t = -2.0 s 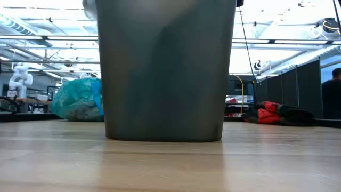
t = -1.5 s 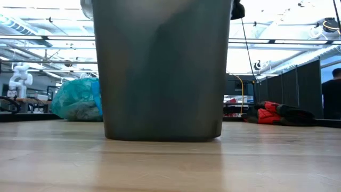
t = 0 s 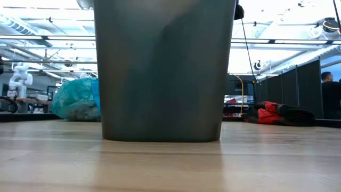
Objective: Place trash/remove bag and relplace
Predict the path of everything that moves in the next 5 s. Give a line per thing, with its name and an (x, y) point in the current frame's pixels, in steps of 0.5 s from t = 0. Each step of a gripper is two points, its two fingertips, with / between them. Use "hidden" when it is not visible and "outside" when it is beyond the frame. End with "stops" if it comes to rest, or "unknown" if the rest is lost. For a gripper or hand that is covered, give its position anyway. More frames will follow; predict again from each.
translucent light blue bin liner: (156, 5) (156, 5) (157, 6) (158, 7) (158, 8) (158, 10) (158, 12) (158, 13) stops
robot's left gripper: (135, 27)/(135, 27) (139, 1)/(139, 1) (138, 15)/(138, 15) (135, 12)/(135, 12) (118, 4)/(118, 4) (126, 22)/(126, 22) (131, 32)/(131, 32) (130, 35)/(130, 35) (132, 34)/(132, 34) (132, 34)/(132, 34) (133, 40)/(133, 40)
robot's right gripper: (217, 39)/(217, 39) (217, 39)/(217, 39) (217, 40)/(217, 40) (217, 40)/(217, 40) (219, 39)/(219, 39) (218, 39)/(218, 39) (214, 43)/(214, 43) (220, 11)/(220, 11) (207, 16)/(207, 16) (216, 15)/(216, 15) (210, 44)/(210, 44)

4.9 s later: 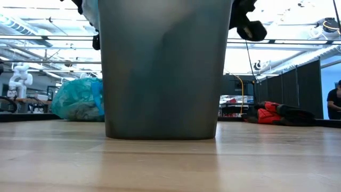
translucent light blue bin liner: (160, 13) (164, 15) (169, 19) (170, 18) (166, 18) (164, 19) (162, 20) stops
robot's left gripper: (132, 37)/(132, 37) (135, 52)/(135, 52) (133, 60)/(133, 60) (131, 38)/(131, 38) (110, 1)/(110, 1) outside (111, 31)/(111, 31) (115, 43)/(115, 43) (113, 43)/(113, 43) (113, 46)/(113, 46) (116, 50)/(116, 50)
robot's right gripper: (210, 41)/(210, 41) (219, 54)/(219, 54) (229, 57)/(229, 57) (234, 42)/(234, 42) (226, 1)/(226, 1) (229, 6)/(229, 6) (229, 38)/(229, 38) (249, 20)/(249, 20) (232, 1)/(232, 1) (228, 38)/(228, 38) outside

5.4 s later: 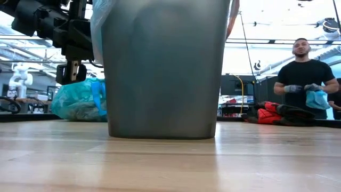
robot's left gripper: (117, 51)/(117, 51) (117, 51)/(117, 51) (117, 51)/(117, 51) (117, 50)/(117, 50) (117, 50)/(117, 50) (117, 50)/(117, 50) (117, 51)/(117, 51) (112, 66)/(112, 66) (110, 68)/(110, 68) (105, 53)/(105, 53) (103, 34)/(103, 34)
robot's right gripper: outside outside outside outside (250, 6)/(250, 6) outside (222, 15)/(222, 15) (229, 46)/(229, 46) (234, 17)/(234, 17) (233, 33)/(233, 33) (235, 19)/(235, 19)

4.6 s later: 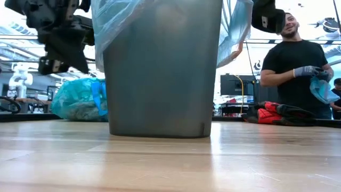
dark gray trash bin: (161, 66) (160, 66) (158, 66) (156, 65) (156, 65) (171, 65) (185, 66) (197, 66) stops
translucent light blue bin liner: (168, 25) (167, 25) (166, 25) (164, 26) (165, 28) (181, 27) (197, 27) (210, 27) stops
robot's left gripper: (93, 62)/(93, 62) (110, 19)/(110, 19) (113, 44)/(113, 44) (124, 62)/(124, 62) (120, 76)/(120, 76) (124, 56)/(124, 56) (150, 54)/(150, 54) (158, 38)/(158, 38) (138, 28)/(138, 28) (126, 26)/(126, 26) (121, 28)/(121, 28)
robot's right gripper: (233, 32)/(233, 32) (233, 13)/(233, 13) (214, 35)/(214, 35) (209, 59)/(209, 59) (225, 61)/(225, 61) outside outside outside (200, 19)/(200, 19) (195, 45)/(195, 45) (192, 62)/(192, 62)

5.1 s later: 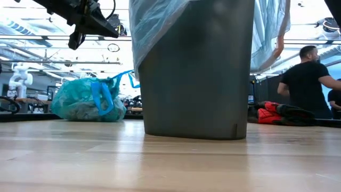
dark gray trash bin: (194, 66) (191, 66) (184, 65) (182, 65) (180, 65) (174, 65) (172, 64) (171, 62) (170, 60) (183, 63) (178, 64)
translucent light blue bin liner: (207, 27) (198, 26) (186, 26) (184, 25) (181, 27) (175, 26) (172, 25) (170, 25) (168, 25) (184, 26) (180, 27)
robot's left gripper: (121, 29)/(121, 29) (120, 30)/(120, 30) (120, 31)/(120, 31) (116, 36)/(116, 36) (116, 37)/(116, 37) (114, 40)/(114, 40) (113, 41)/(113, 41) (110, 30)/(110, 30) (98, 17)/(98, 17) (93, 14)/(93, 14) (94, 15)/(94, 15)
robot's right gripper: (191, 65)/(191, 65) (188, 89)/(188, 89) (184, 85)/(184, 85) (171, 40)/(171, 40) (177, 86)/(177, 86) (167, 71)/(167, 71) (157, 27)/(157, 27) (156, 29)/(156, 29) (147, 71)/(147, 71) (158, 63)/(158, 63) (176, 59)/(176, 59)

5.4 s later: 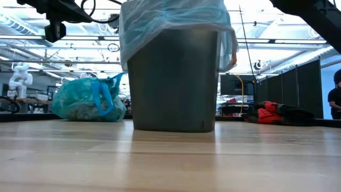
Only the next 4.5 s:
dark gray trash bin: (174, 65) (168, 64) (165, 63) (163, 63) (162, 64) (165, 63) (169, 62) (171, 62) stops
translucent light blue bin liner: (176, 29) (167, 27) (162, 25) (161, 24) (161, 23) (163, 16) (166, 9) (168, 6) stops
robot's left gripper: (94, 15)/(94, 15) (94, 15)/(94, 15) (94, 15)/(94, 15) (94, 15)/(94, 15) (93, 18)/(93, 18) (93, 18)/(93, 18) (90, 22)/(90, 22) (89, 25)/(89, 25) (90, 17)/(90, 17) (119, 21)/(119, 21)
robot's right gripper: (176, 75)/(176, 75) (177, 92)/(177, 92) (175, 108)/(175, 108) (174, 109)/(174, 109) (171, 98)/(171, 98) (173, 89)/(173, 89) (175, 71)/(175, 71) (180, 60)/(180, 60) (172, 46)/(172, 46) (164, 25)/(164, 25)

